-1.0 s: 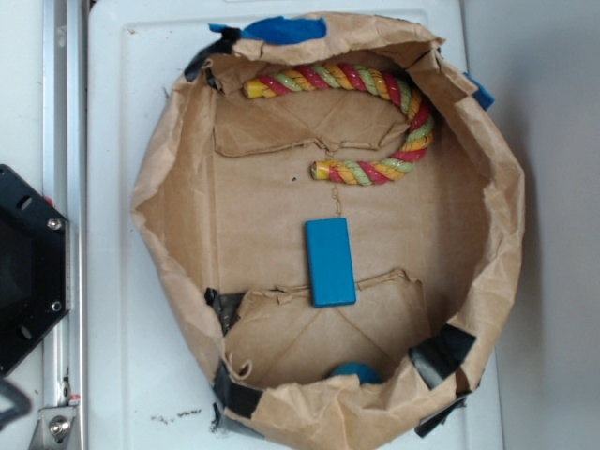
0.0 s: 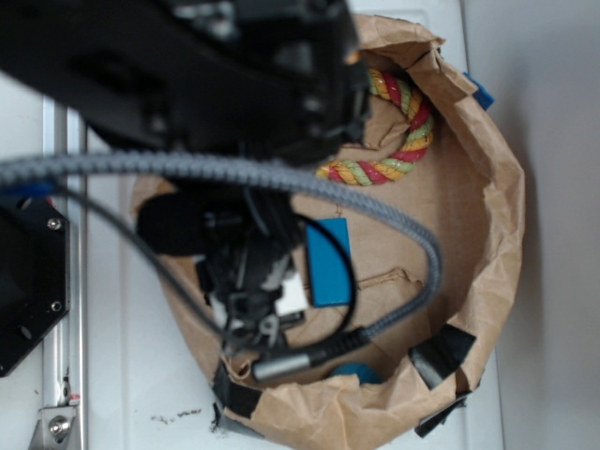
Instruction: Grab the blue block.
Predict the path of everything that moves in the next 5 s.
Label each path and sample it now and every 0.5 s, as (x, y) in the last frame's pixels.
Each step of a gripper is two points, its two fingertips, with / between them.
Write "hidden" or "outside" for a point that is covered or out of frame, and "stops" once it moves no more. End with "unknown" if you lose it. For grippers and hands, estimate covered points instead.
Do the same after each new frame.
teal ball: (354, 390) (354, 390) (354, 390) (354, 390) (354, 390) (354, 390) (354, 390) (354, 390) (354, 390) (351, 384) (335, 354)
robot's right gripper: (233, 159)/(267, 305) (224, 255)/(316, 368) (158, 307)/(284, 361) (157, 307)/(284, 361) (233, 254)/(341, 291) (280, 252)/(372, 283) (299, 255)/(386, 282) (305, 259)/(389, 285) (306, 257)/(389, 284) (288, 266)/(369, 292) (304, 287)/(381, 308)

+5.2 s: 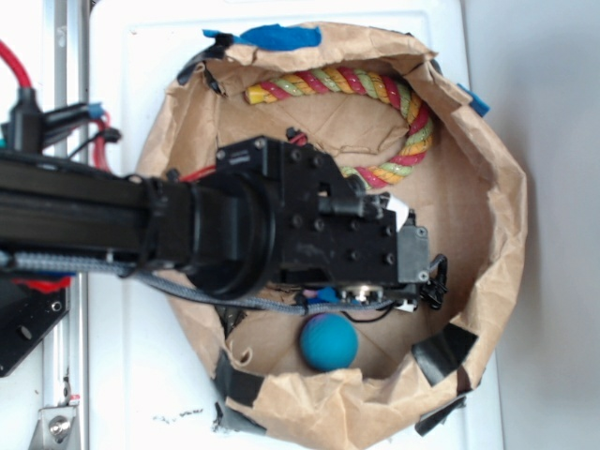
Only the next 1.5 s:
blue rectangular block: (334, 265) (336, 260) (310, 227) (277, 226)
teal ball: (328, 342) (324, 345) (349, 333) (362, 376)
robot's right gripper: (316, 286)/(391, 306) (325, 281)/(385, 298) (286, 226)/(345, 257) (246, 226)/(310, 273)

